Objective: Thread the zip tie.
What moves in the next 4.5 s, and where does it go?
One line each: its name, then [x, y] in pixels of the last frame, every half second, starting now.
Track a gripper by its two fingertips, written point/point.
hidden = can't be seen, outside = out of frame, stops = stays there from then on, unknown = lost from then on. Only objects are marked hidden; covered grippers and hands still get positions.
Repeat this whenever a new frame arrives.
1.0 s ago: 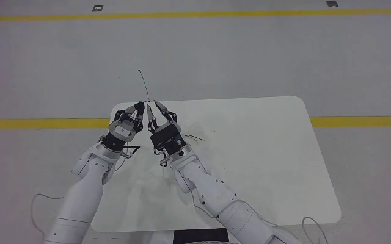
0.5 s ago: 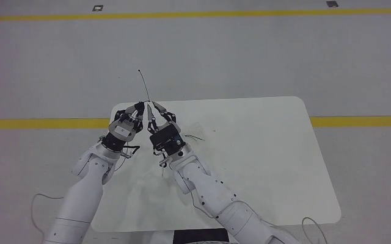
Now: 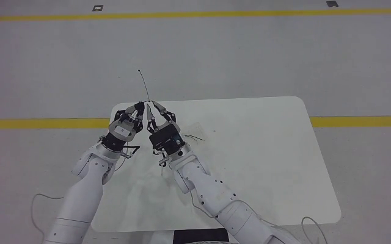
black zip tie: [145, 87] [145, 88] [147, 96] [152, 105] [156, 111] [153, 112] [152, 112] [158, 117] [168, 127] [172, 129]
black zip tie: [140, 103] [140, 103] [140, 104] [140, 104] [140, 103] [140, 103] [140, 103] [147, 107] [159, 118] [162, 120]
robot's left gripper: [144, 103]/[143, 102] [144, 103]/[143, 102] [144, 103]/[143, 102] [144, 103]/[143, 102] [144, 103]/[143, 102] [144, 103]/[143, 102] [144, 103]/[143, 102] [151, 108]/[151, 108] [162, 117]/[162, 117] [169, 122]/[169, 121]
robot's right gripper: [146, 103]/[152, 100] [149, 103]/[150, 102] [152, 105]/[153, 105] [159, 112]/[160, 112] [163, 117]/[163, 116] [167, 116]/[168, 116] [170, 115]/[204, 101] [189, 107]/[230, 96] [218, 101]/[256, 98] [217, 101]/[256, 98]

